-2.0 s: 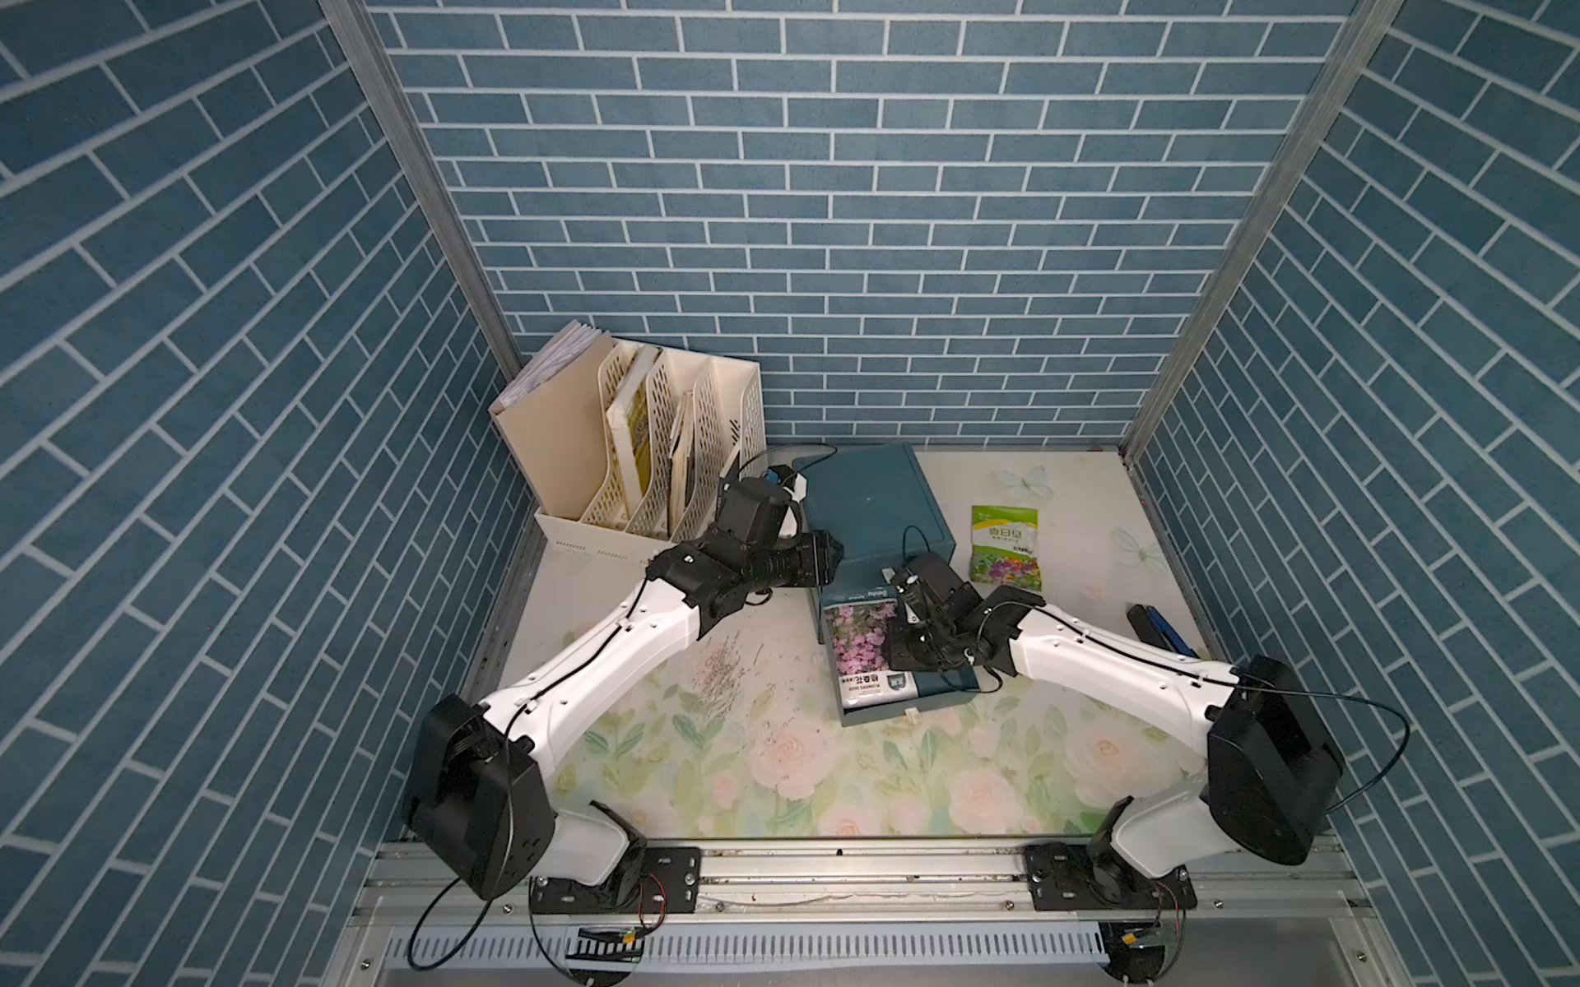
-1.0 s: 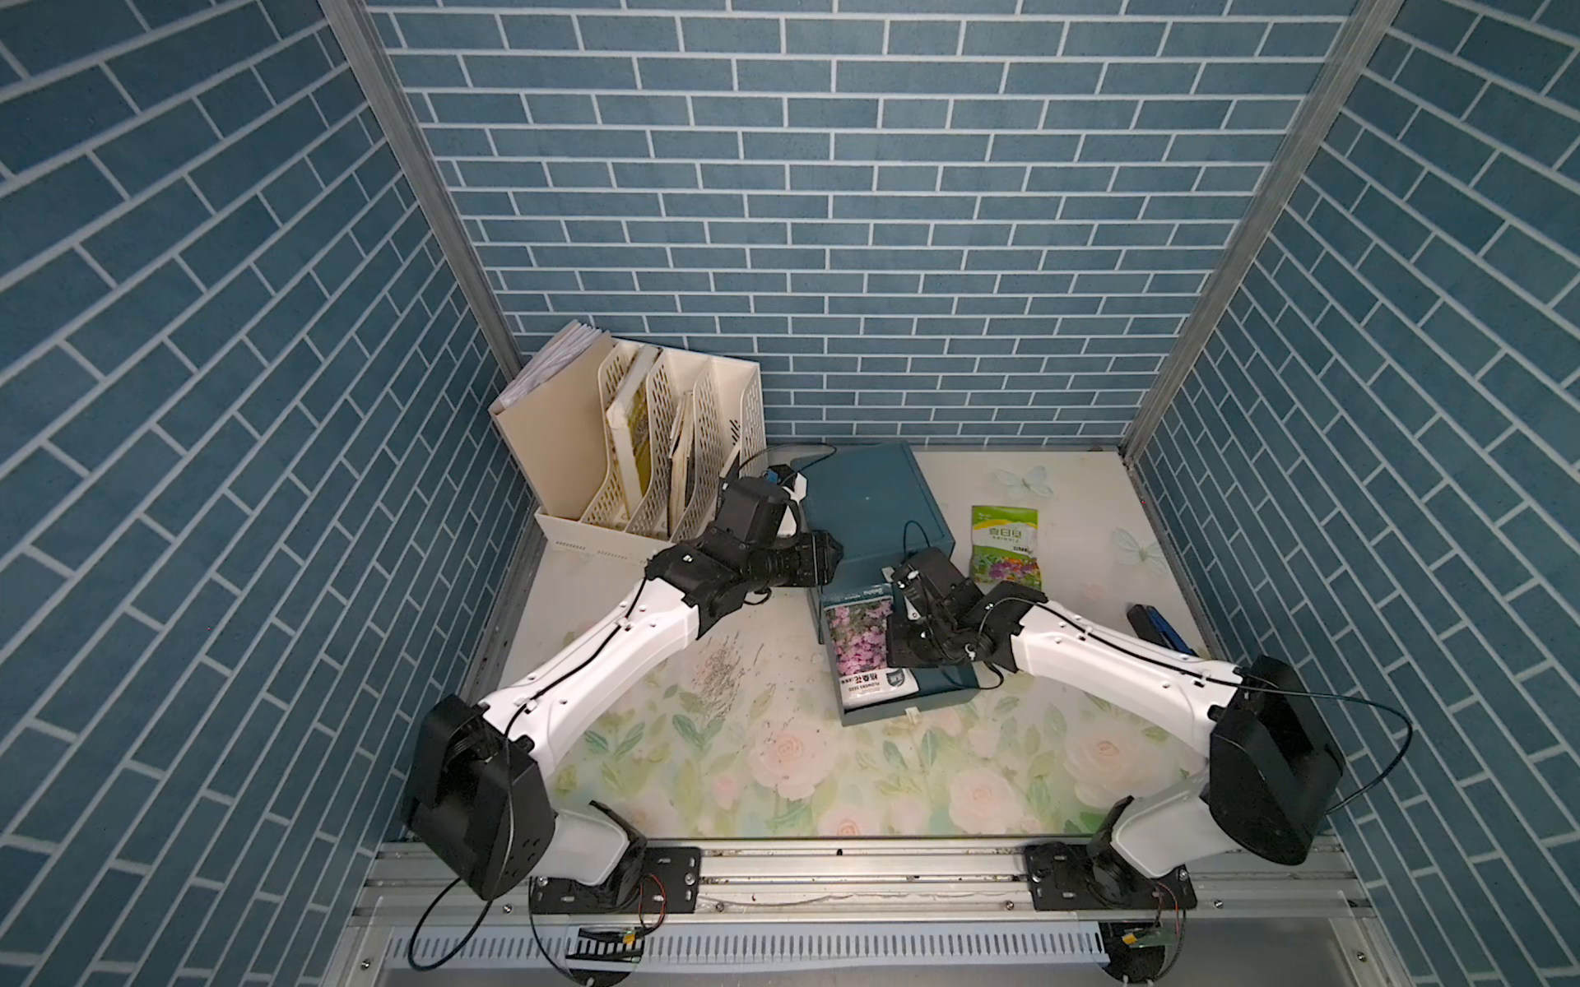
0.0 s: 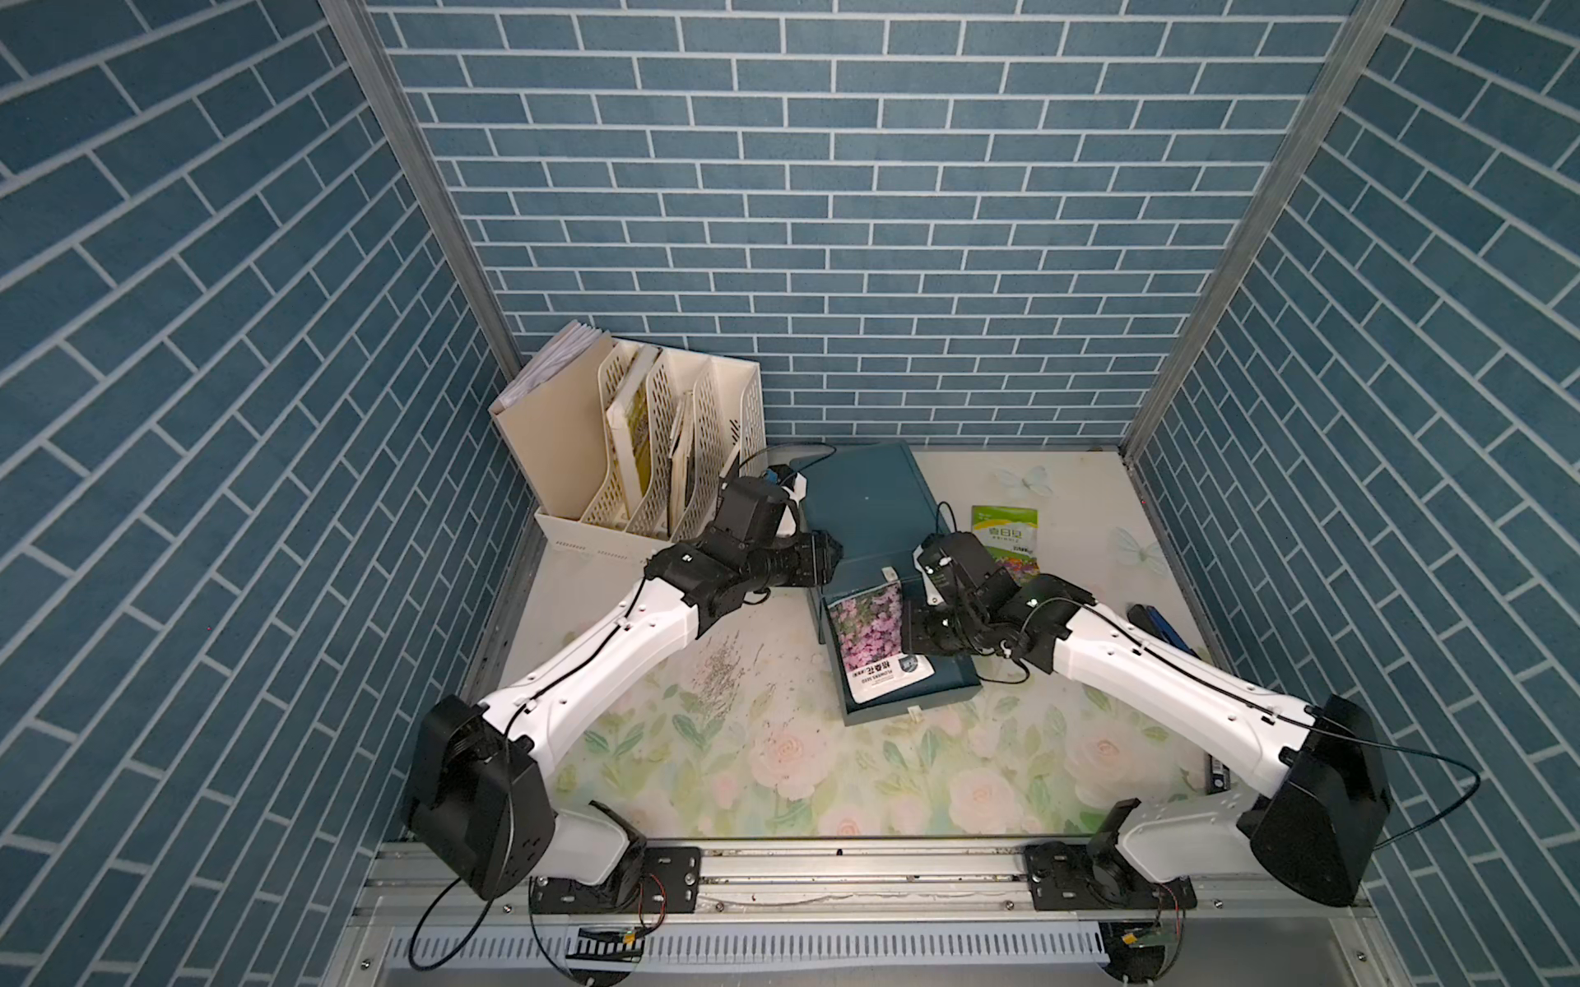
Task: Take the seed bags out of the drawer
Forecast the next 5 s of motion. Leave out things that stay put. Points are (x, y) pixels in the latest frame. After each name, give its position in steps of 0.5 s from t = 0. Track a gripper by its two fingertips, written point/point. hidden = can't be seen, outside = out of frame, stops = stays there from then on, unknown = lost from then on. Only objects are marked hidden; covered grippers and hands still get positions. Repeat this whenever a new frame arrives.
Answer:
pink flower seed bag: (879, 642) (891, 644) (914, 651) (978, 633) (1056, 609) (1081, 612) (1091, 618) (1086, 627) (1081, 634) (1081, 634) hidden
right gripper: (901, 632)/(901, 644) (918, 634)/(918, 646) (946, 643)/(946, 656) (1008, 633)/(1006, 645) (1074, 611)/(1072, 623) (1094, 606)/(1091, 619) (1100, 605)/(1098, 618) (1091, 608)/(1089, 622) (1065, 608)/(1064, 624) (978, 612)/(981, 630) (915, 656)/(921, 676)

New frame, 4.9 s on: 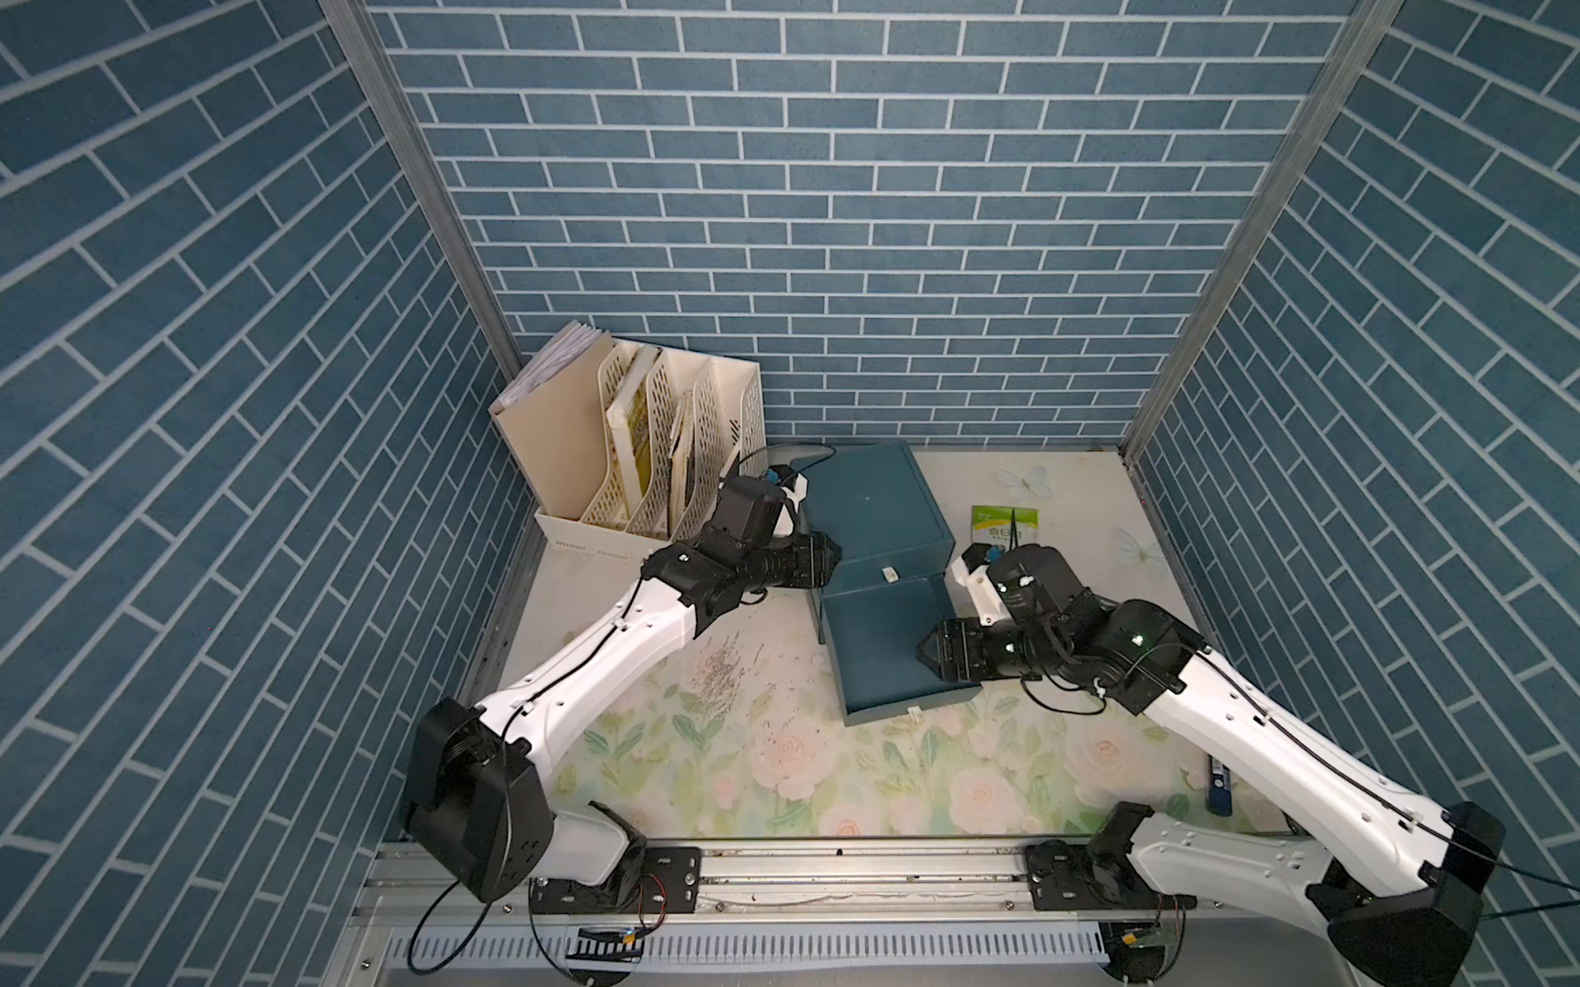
teal middle drawer: (899, 646) (899, 646) (899, 646) (899, 646) (899, 644) (899, 642) (893, 626) (885, 604) (882, 590) (879, 579) (877, 572)
right gripper: (921, 644)/(926, 664) (894, 705)/(901, 724) (883, 743)/(888, 763) (887, 728)/(892, 748) (888, 717)/(894, 738) (889, 706)/(896, 728) (881, 680)/(888, 702) (875, 648)/(882, 670) (866, 628)/(873, 650) (856, 611)/(864, 634) (853, 604)/(860, 626)

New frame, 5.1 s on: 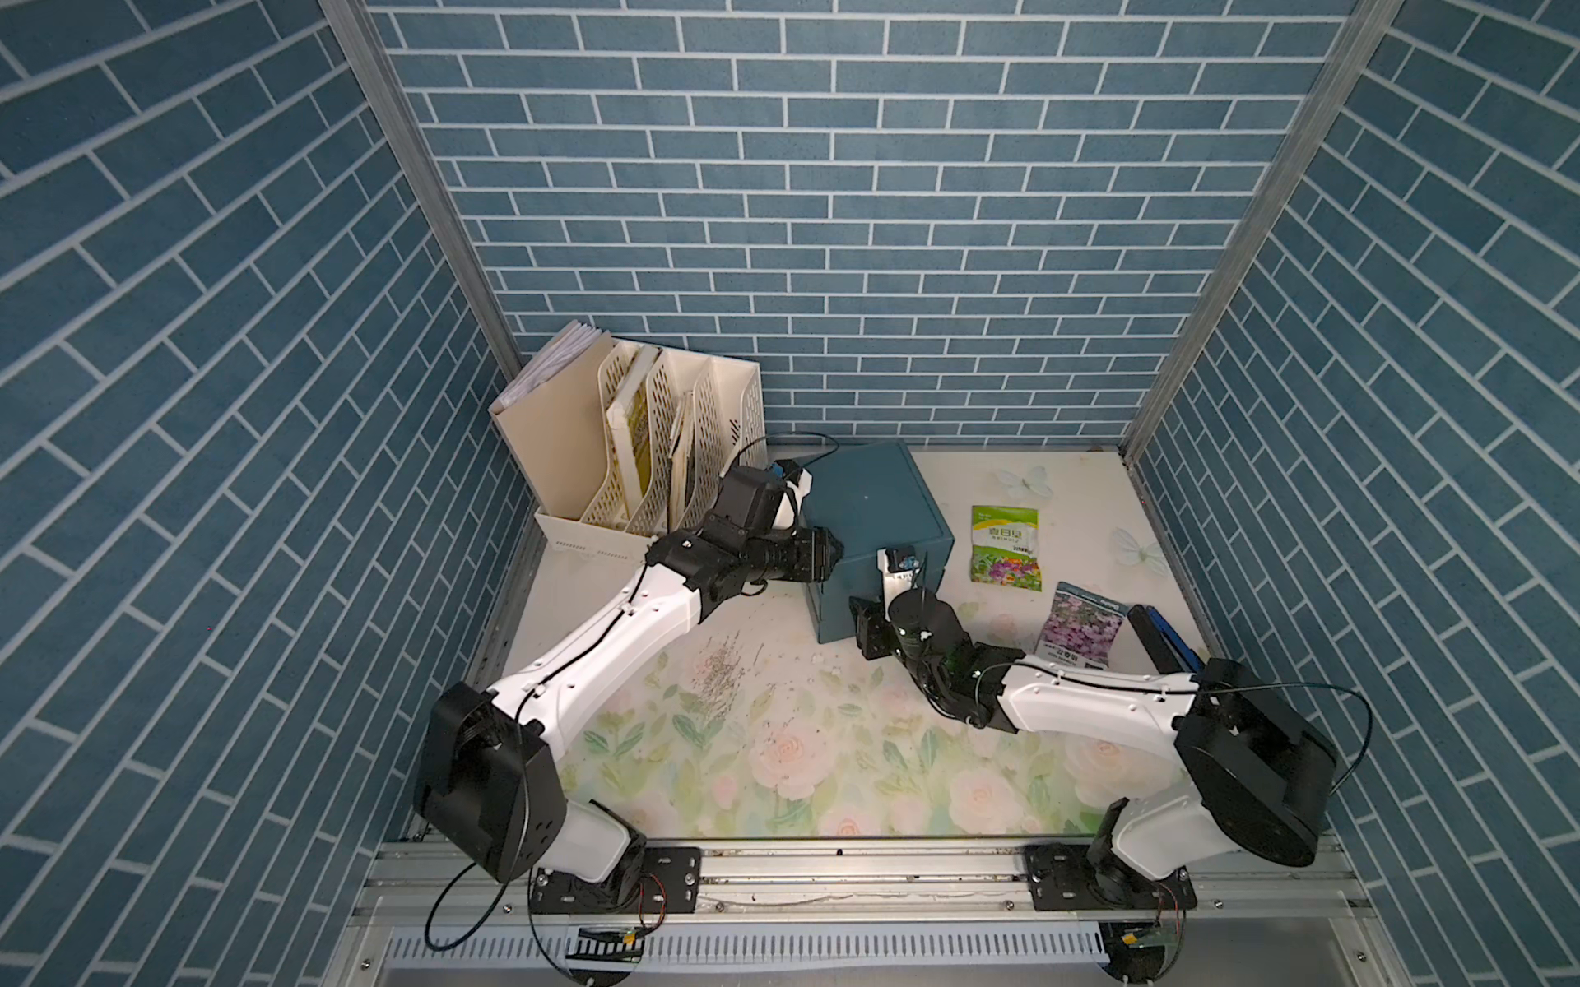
teal bottom drawer: (872, 587) (872, 587) (872, 587) (872, 587) (872, 587) (872, 587) (872, 587) (872, 591) (874, 596) (876, 616) (876, 639)
right gripper: (852, 602)/(859, 624) (857, 636)/(868, 661) (863, 643)/(874, 668) (869, 633)/(879, 654) (867, 624)/(876, 641) (870, 621)/(875, 633) (874, 619)/(877, 629) (878, 624)/(881, 633) (881, 631)/(883, 641) (884, 657)/(886, 667) (886, 687)/(888, 697)

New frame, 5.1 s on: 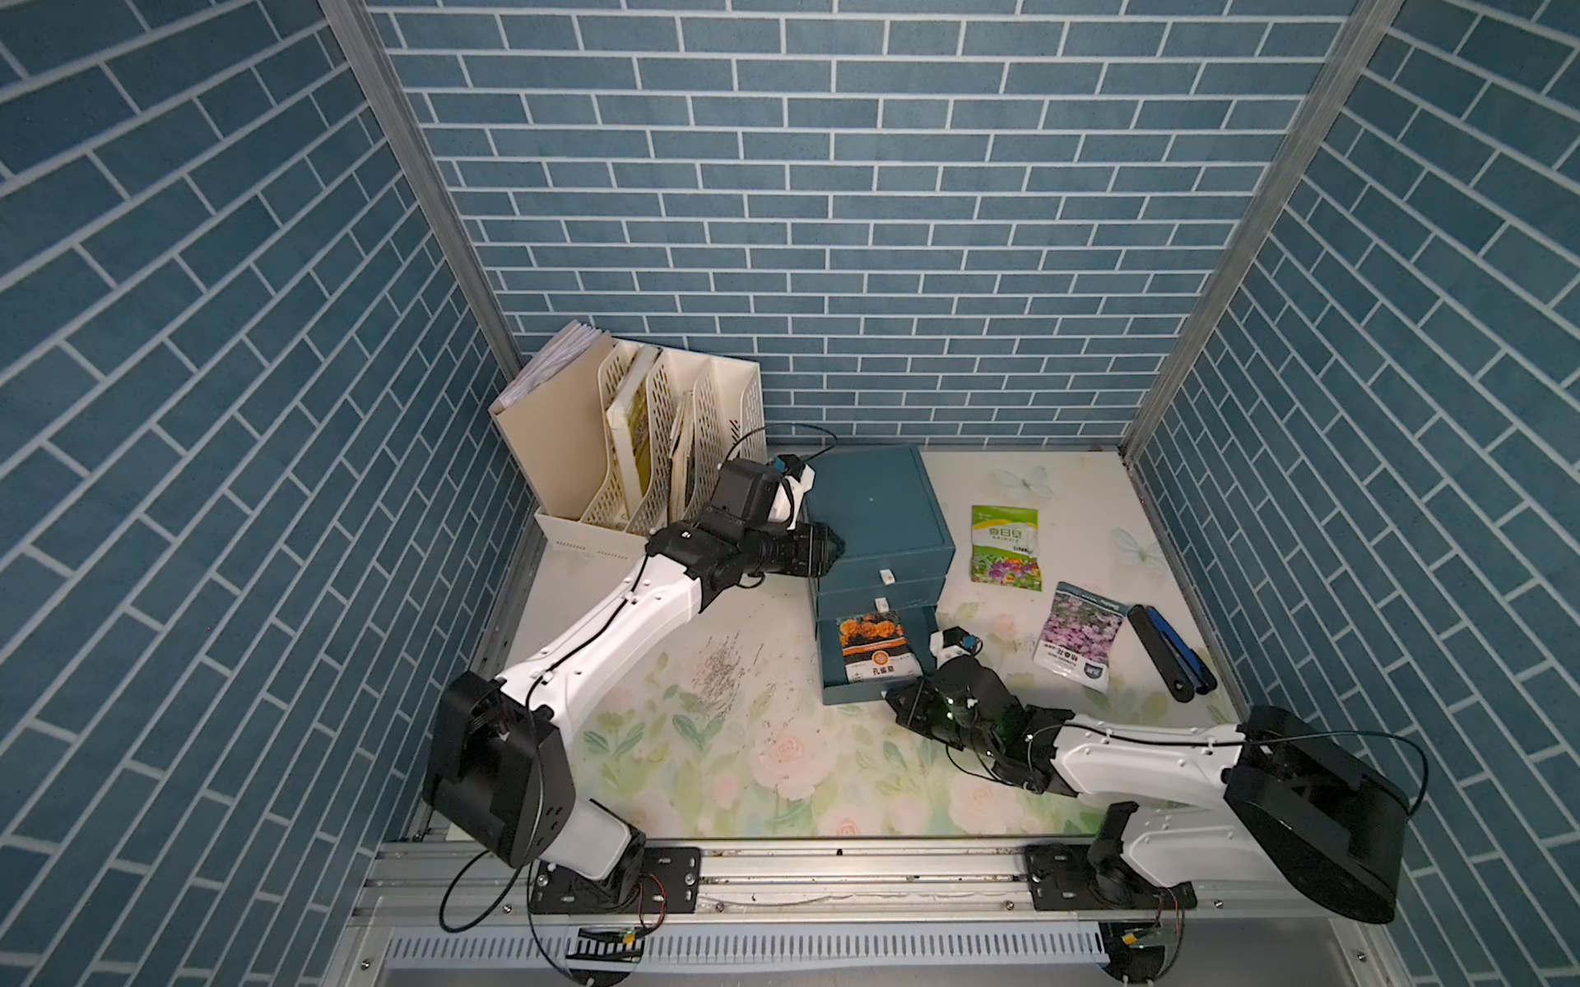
right gripper: (886, 691)/(889, 701) (887, 712)/(890, 721) (889, 718)/(894, 731) (890, 697)/(895, 715) (891, 652)/(894, 676) (882, 648)/(884, 675) (884, 651)/(886, 678) (877, 654)/(879, 677) stops

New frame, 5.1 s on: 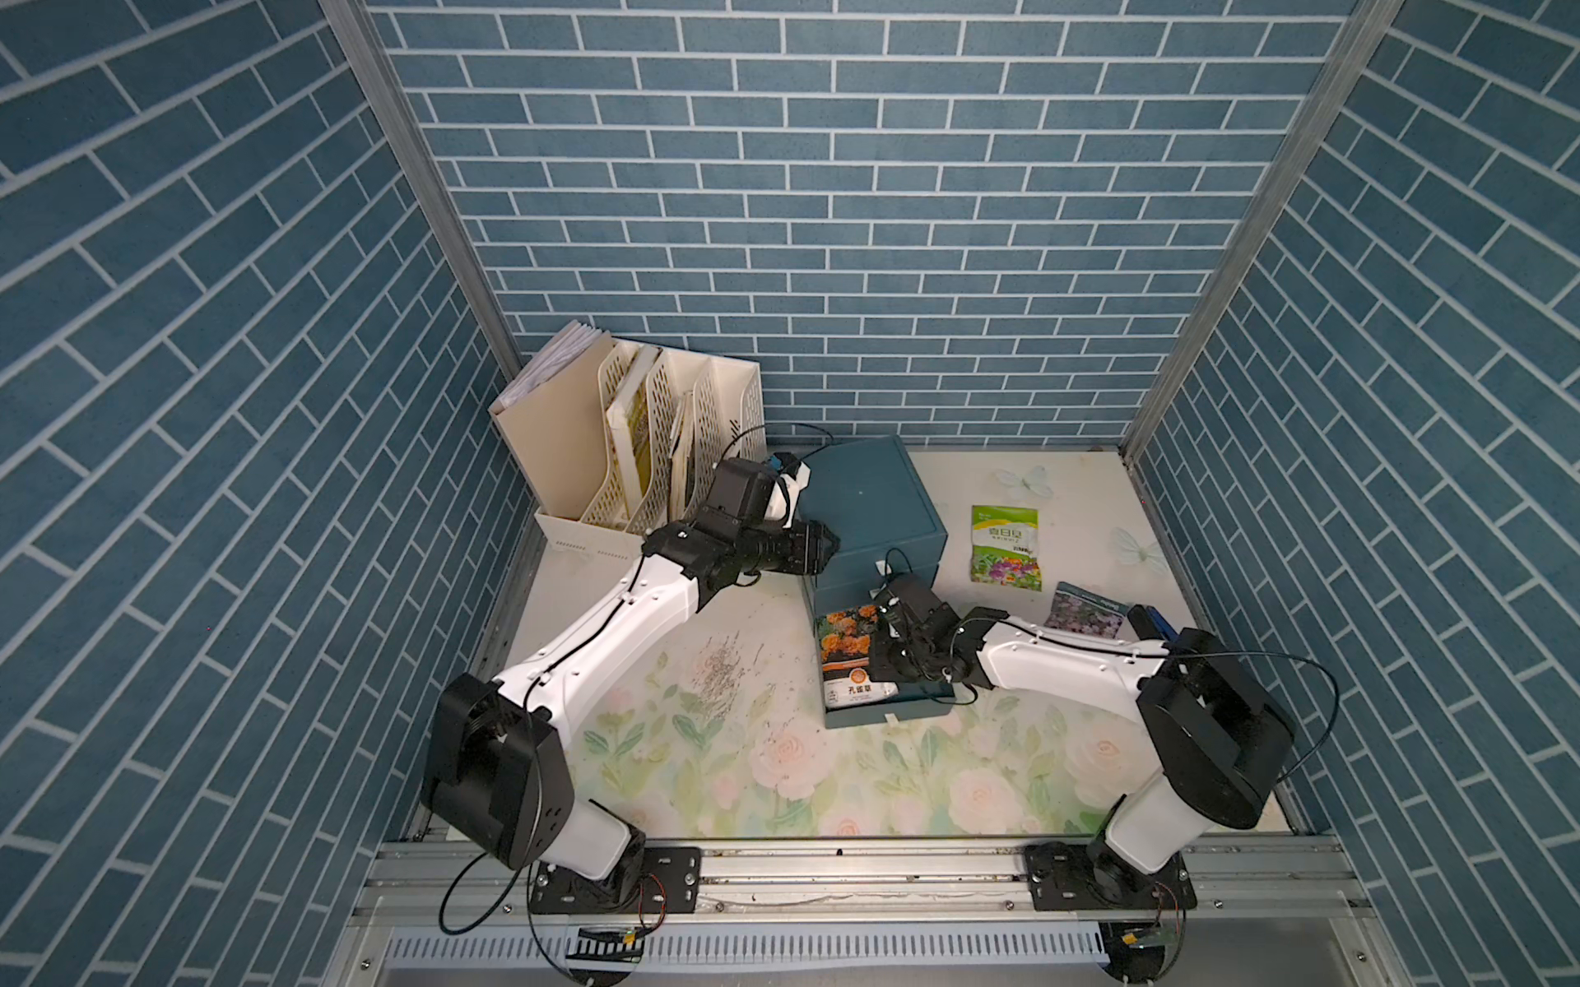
orange flower seed bag: (857, 656) (857, 654) (867, 657) (899, 664) (963, 650) (997, 631) (998, 634) (992, 649) stops
right gripper: (869, 654)/(872, 666) (876, 651)/(877, 664) (891, 659)/(891, 671) (927, 672)/(927, 684) (984, 663)/(983, 675) (1009, 642)/(1007, 655) (1009, 635)/(1007, 650) (1003, 638)/(1003, 655) (967, 652)/(969, 672) (911, 696)/(917, 716) (879, 731)/(887, 751)

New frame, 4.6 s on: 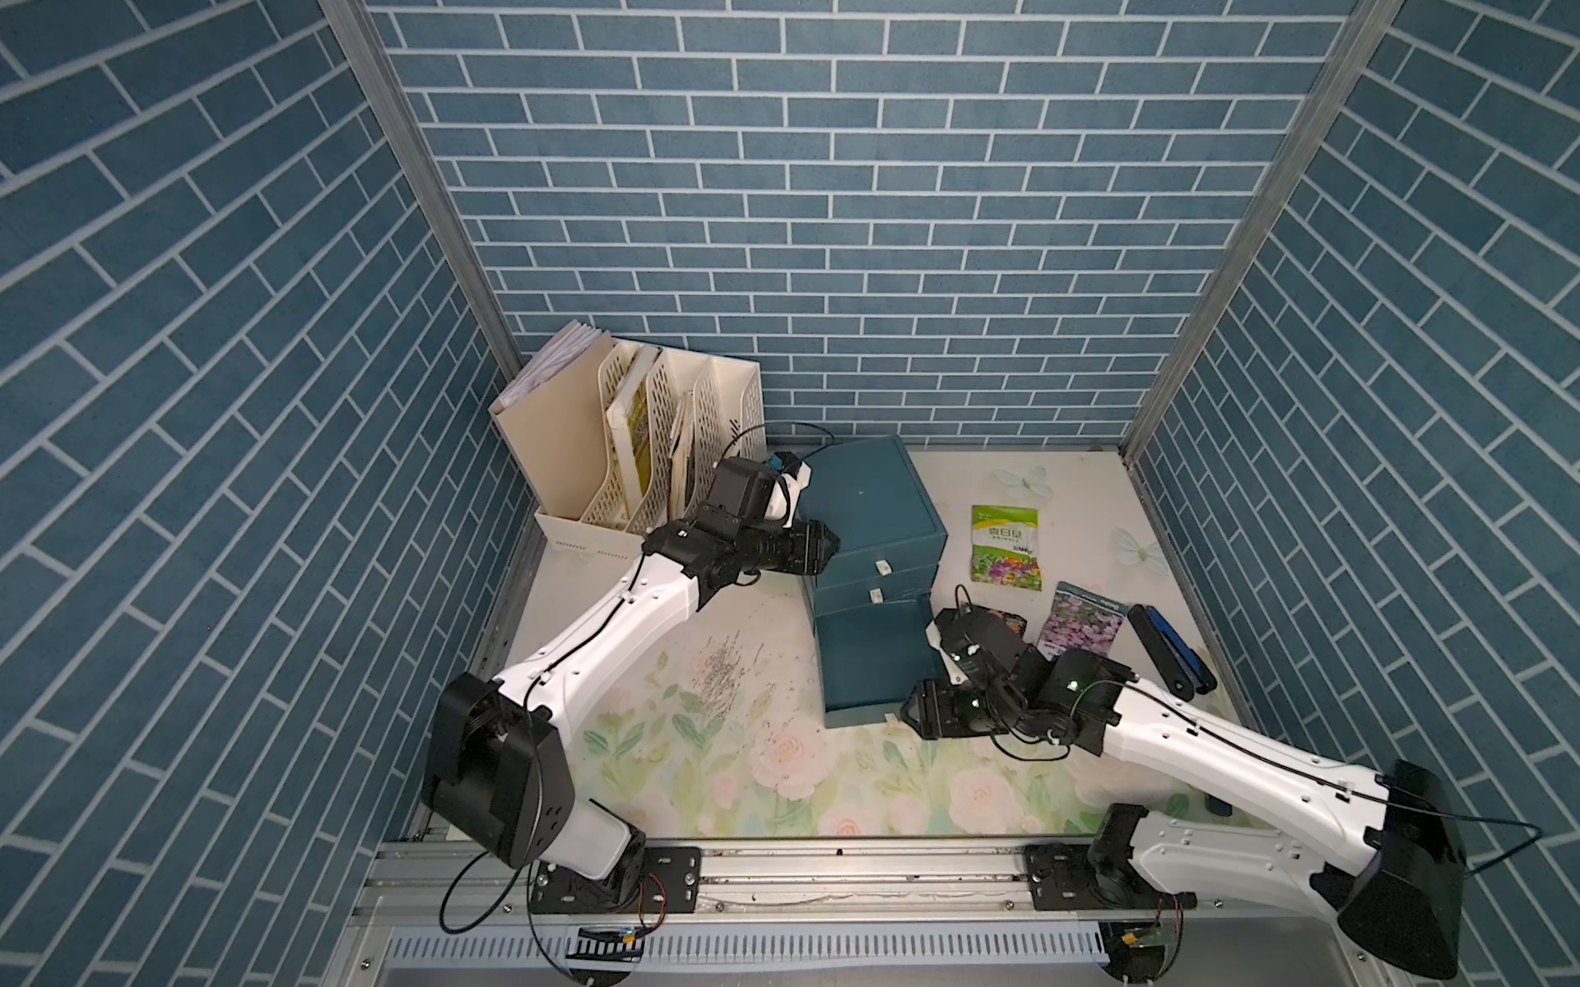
teal bottom drawer: (881, 659) (881, 659) (881, 659) (881, 657) (881, 652) (880, 643) (878, 627) (873, 610) (870, 599) stops
right gripper: (901, 706)/(908, 725) (874, 738)/(881, 758) (872, 722)/(880, 744) (873, 710)/(879, 732) (874, 704)/(880, 726) (875, 691)/(881, 713) (873, 669)/(879, 691) (865, 651)/(872, 673) (859, 638)/(866, 660) stops

